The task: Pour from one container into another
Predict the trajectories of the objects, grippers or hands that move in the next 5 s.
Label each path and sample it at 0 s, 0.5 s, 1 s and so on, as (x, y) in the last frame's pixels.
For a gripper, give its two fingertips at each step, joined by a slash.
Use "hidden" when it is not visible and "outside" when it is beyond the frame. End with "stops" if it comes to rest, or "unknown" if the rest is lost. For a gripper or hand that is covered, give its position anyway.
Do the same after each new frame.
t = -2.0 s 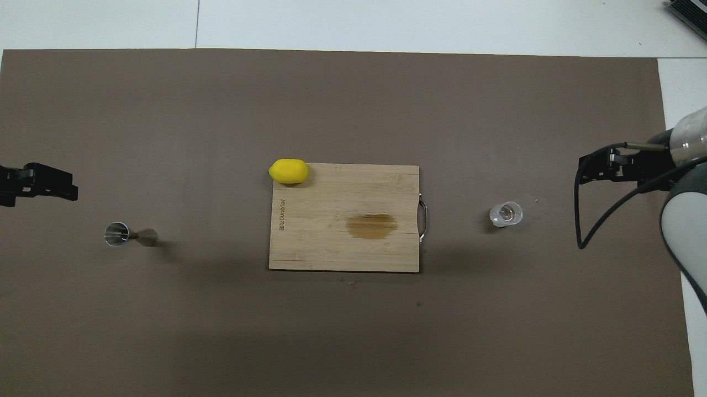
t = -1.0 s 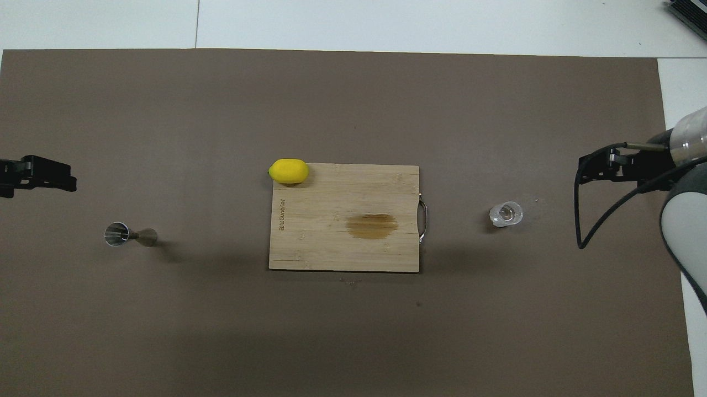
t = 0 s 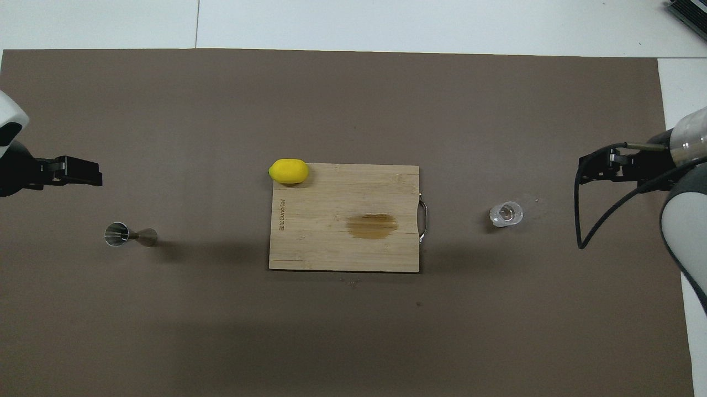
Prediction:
robot's left gripper: (98, 178)/(43, 182) (129, 179)/(74, 182) (142, 207)/(90, 208) (101, 210)/(65, 199) (83, 218)/(70, 197) (70, 238)/(71, 204) (96, 248)/(98, 208) (110, 258)/(116, 215) (117, 260)/(121, 217) stops

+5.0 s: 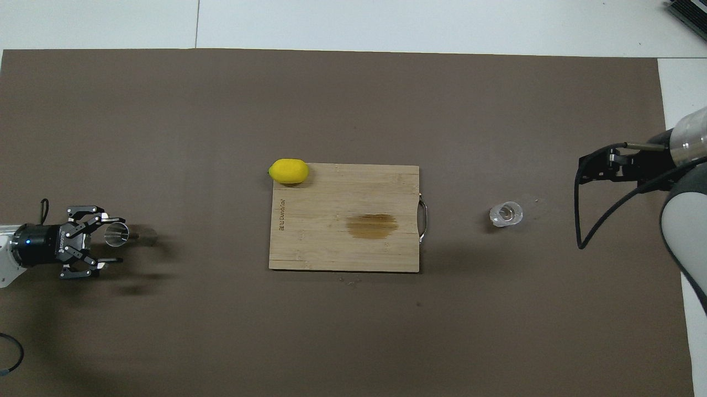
metal jigger: (129, 235) (129, 237) (131, 235) (152, 226) (206, 215) (278, 208) (356, 205) (381, 220) stops
robot's left gripper: (119, 258)/(121, 221) (120, 252)/(122, 223) (122, 246)/(123, 223) (137, 235)/(139, 212) (201, 225)/(204, 201) (276, 217)/(277, 193) (361, 214)/(355, 191) (388, 229)/(381, 207) (386, 229)/(379, 207) (379, 245)/(366, 205) (327, 253)/(317, 210)
robot's right gripper: (638, 186)/(582, 178) (638, 186)/(582, 178) (638, 186)/(582, 178) (638, 186)/(582, 178) (638, 186)/(582, 178) (638, 186)/(582, 178) (639, 186)/(582, 178) (640, 189)/(584, 178) (620, 187)/(573, 159) (574, 198)/(547, 162) (546, 214)/(531, 178)

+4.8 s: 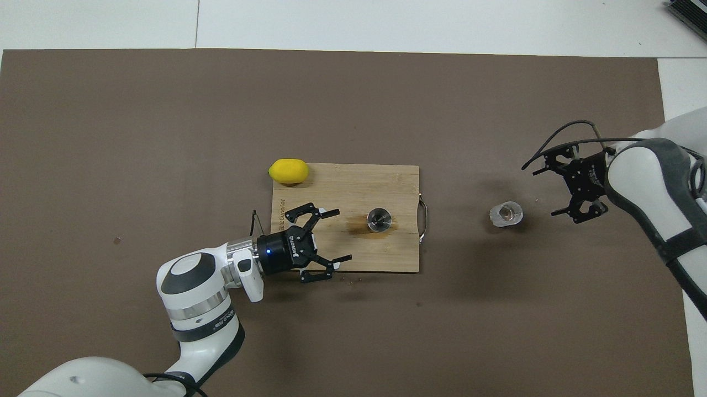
small clear glass: (506, 214) (506, 214) (506, 214) (507, 211) (509, 207) (501, 205) (476, 202) (439, 197) (412, 198) (403, 206) hidden
robot's left gripper: (351, 252)/(339, 211) (262, 258)/(259, 215) (168, 264)/(177, 221) (95, 252)/(110, 209) (49, 244)/(56, 198) (42, 231)/(35, 186) (49, 233)/(13, 202) (51, 229)/(9, 202) (51, 204)/outside (37, 193)/outside (42, 190)/outside
robot's right gripper: (554, 210)/(537, 174) (532, 225)/(519, 189) (514, 230)/(506, 192) (508, 231)/(502, 197) (503, 219)/(501, 198) (504, 213)/(502, 191) (467, 215)/(464, 194) (435, 211)/(433, 189) (412, 213)/(409, 190) (407, 216)/(402, 192) (408, 222)/(401, 199)

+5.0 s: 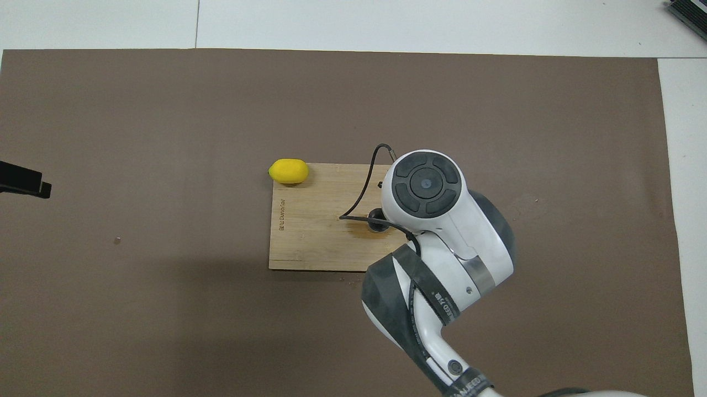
small clear glass: hidden hidden hidden hidden hidden (406, 212) (448, 208) (491, 204) (517, 207) (523, 212) (524, 213)
robot's right gripper: (408, 222)/(401, 199) (405, 224)/(396, 202) (406, 225)/(395, 202) (404, 227)/(394, 205) (406, 227)/(399, 204) (406, 222)/(402, 199) (441, 208)/(439, 186) (489, 212)/(487, 191) (515, 218)/(513, 198) (520, 223)/(517, 196) (540, 224)/(538, 185)

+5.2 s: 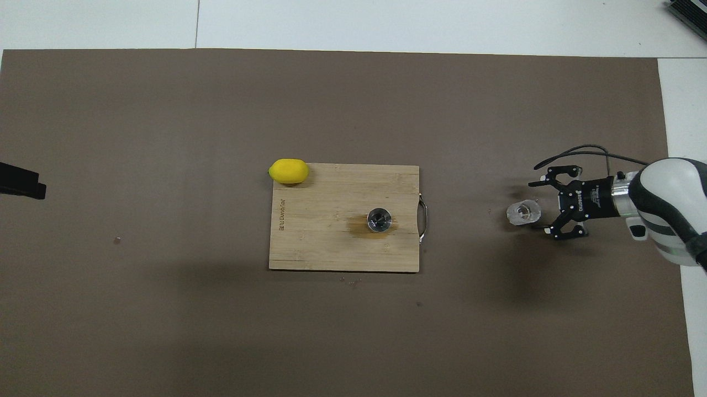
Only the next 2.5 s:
robot's right gripper: (554, 222)/(552, 182) (574, 230)/(553, 194) (565, 217)/(524, 198) (612, 180)/(558, 165) (642, 177)/(582, 165) (637, 187)/(577, 178)

